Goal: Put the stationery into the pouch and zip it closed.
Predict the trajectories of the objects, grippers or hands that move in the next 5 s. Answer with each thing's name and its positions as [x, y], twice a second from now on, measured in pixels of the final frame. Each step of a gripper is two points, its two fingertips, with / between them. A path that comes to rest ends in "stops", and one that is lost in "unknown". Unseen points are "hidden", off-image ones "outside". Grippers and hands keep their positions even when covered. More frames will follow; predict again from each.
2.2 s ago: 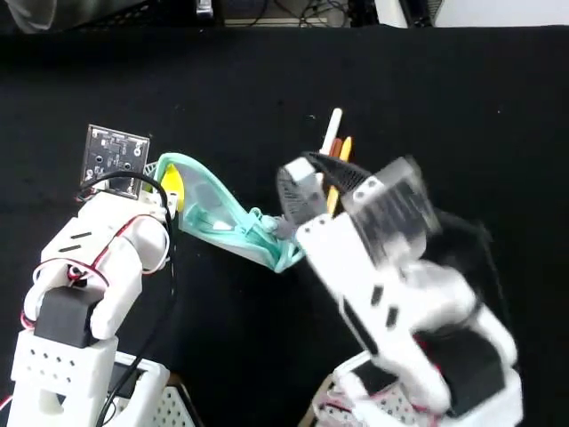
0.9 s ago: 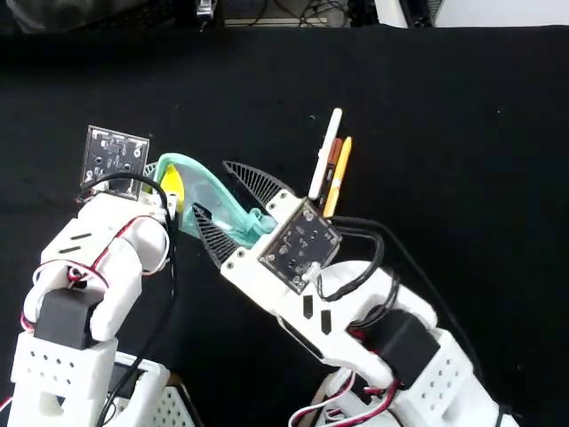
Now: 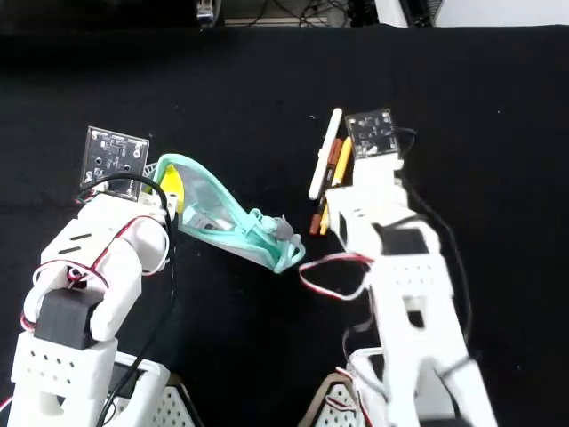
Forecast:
orange pen: [336, 185] [336, 185] [338, 188] [353, 192] [376, 213] [384, 213] [382, 196] [382, 194] [381, 192] [323, 192] [245, 186]
red-capped pen: [325, 186] [325, 186] [324, 186] [318, 188] stops
white pen: [325, 154] [325, 154] [325, 154] [298, 152] [281, 150] stops
right gripper: [334, 171]/[363, 166] [334, 173]/[361, 172] [333, 174]/[352, 173] [345, 175]/[361, 175] [365, 192]/[380, 189] [371, 188]/[385, 184] [368, 168]/[383, 165] [366, 166]/[381, 161] [364, 163]/[380, 157] [300, 172]/[321, 158] [227, 188]/[248, 166]

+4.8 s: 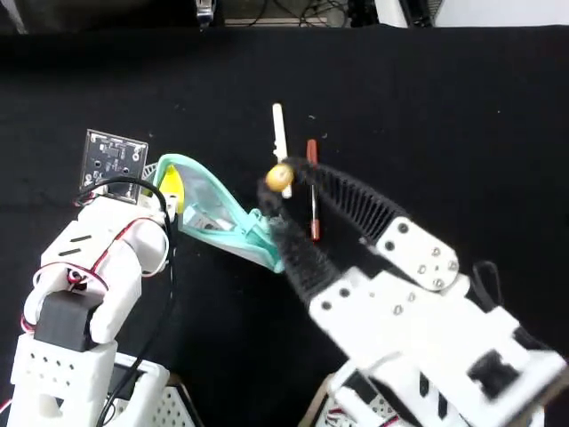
orange pen: [277, 181] [196, 195] hidden hidden hidden hidden hidden hidden hidden hidden hidden
red-capped pen: [314, 189] [314, 189] [314, 189] [314, 189] [314, 189] [318, 189] [323, 189] [329, 191] [357, 179] [334, 171] [259, 178]
right gripper: [263, 182]/[288, 161] [172, 196]/[188, 173] [203, 214]/[236, 165] [261, 189]/[294, 160] [318, 163]/[352, 155] [316, 159]/[344, 153] [314, 156]/[336, 152] [317, 155]/[329, 152] [345, 134]/[359, 133] [317, 124]/[340, 109] [256, 168]/[290, 144]

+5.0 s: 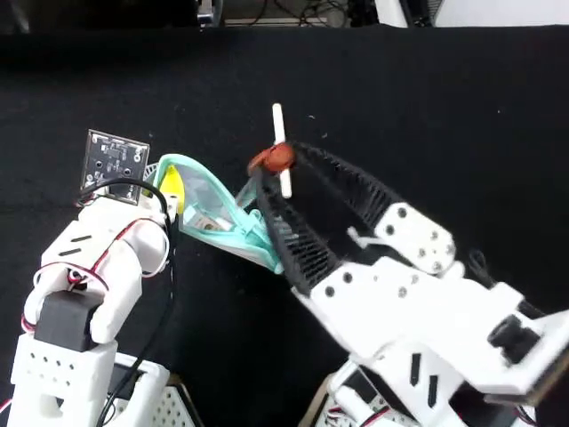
red-capped pen: [259, 178] [238, 196] [216, 214] [207, 221] stops
white pen: [282, 150] [282, 150] [282, 150] [282, 150] [282, 150] [282, 150] [284, 150] [309, 160] [363, 187] [380, 192] [369, 186]
right gripper: [256, 168]/[290, 144] [241, 176]/[277, 143] [226, 184]/[264, 143] [244, 176]/[280, 143] [283, 158]/[315, 145] [279, 145]/[307, 138] [276, 141]/[294, 137] [291, 144]/[306, 138] [344, 168]/[356, 160] [356, 169]/[373, 158] [343, 163]/[356, 154]

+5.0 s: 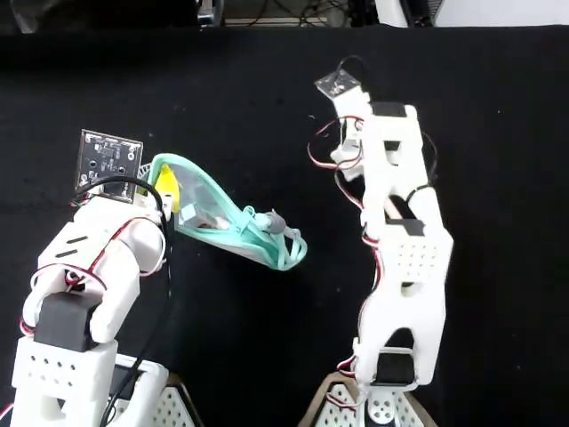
white pen: [369, 186] [376, 171] [383, 163] [391, 155] [340, 151] [242, 183] [194, 204] [195, 210] [204, 214] [214, 217] [217, 209]
right gripper: [343, 163]/[356, 154] [357, 145]/[371, 140] [366, 133]/[382, 128] [375, 121]/[392, 116] [313, 128]/[337, 117] [216, 178]/[236, 152] [164, 205]/[180, 179] [184, 213]/[202, 188] [219, 219]/[241, 192] [254, 224]/[280, 197] [267, 211]/[286, 191]

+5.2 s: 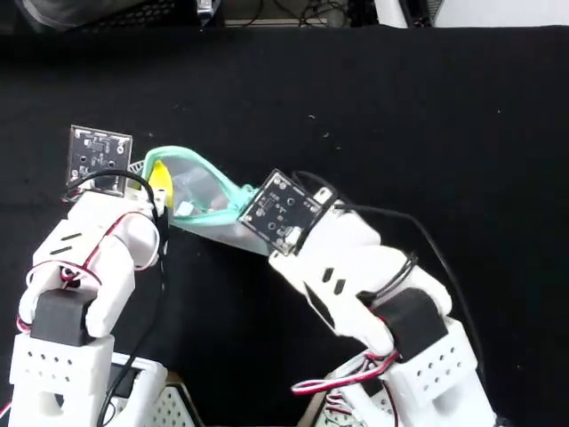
teal mesh zipper pouch: [216, 203] [216, 203] [211, 217] [207, 220] [209, 225] [210, 225] [215, 229] [214, 227] [215, 207] [217, 184] [224, 214]
white eraser in sleeve: [188, 209] [187, 208] [182, 210] [179, 212] [178, 215] hidden hidden [193, 213] hidden hidden hidden
left gripper: [148, 159]/[158, 160] [147, 160]/[158, 161] [142, 166]/[151, 168] [142, 171]/[151, 174] [150, 173]/[159, 175] [156, 167]/[164, 169] [159, 166]/[167, 169] [160, 185]/[177, 190] [148, 191]/[179, 196] [134, 193]/[177, 197] [139, 176]/[181, 180]
right gripper: [269, 204]/[284, 188] [270, 202]/[281, 190] [248, 222]/[257, 211] [232, 231]/[240, 220] [226, 237]/[234, 225] [221, 240]/[229, 227] [224, 251]/[231, 236] [228, 217]/[236, 203] [237, 185]/[246, 173] [248, 157]/[257, 146] [229, 183]/[237, 170]

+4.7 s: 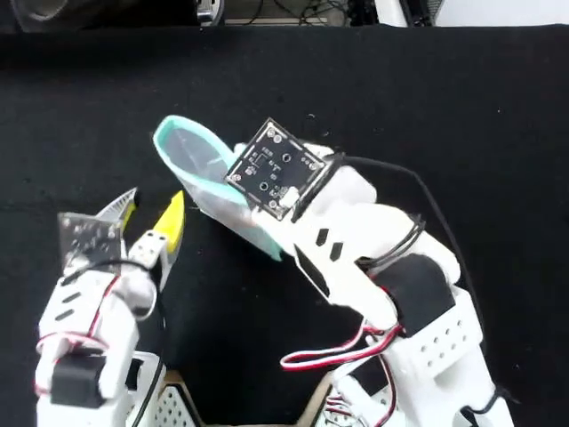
teal mesh zipper pouch: [221, 186] [225, 232] [220, 216] [220, 216] [213, 215] [205, 214] [217, 214] [217, 225] stops
left gripper: [137, 188]/[181, 190] [140, 168]/[180, 173] [121, 211]/[178, 215] [157, 222]/[212, 240] [156, 210]/[199, 221] [154, 197]/[185, 202] [159, 199]/[197, 207] [179, 205]/[215, 221] [182, 208]/[198, 217] stops
right gripper: [252, 155]/[260, 144] [214, 202]/[221, 187] [208, 151]/[218, 141] [208, 151]/[218, 141] [204, 157]/[214, 146] [201, 163]/[210, 151] [222, 182]/[230, 171] [226, 192]/[235, 180] [228, 184]/[237, 173] [237, 155]/[247, 145] [245, 125]/[257, 117]

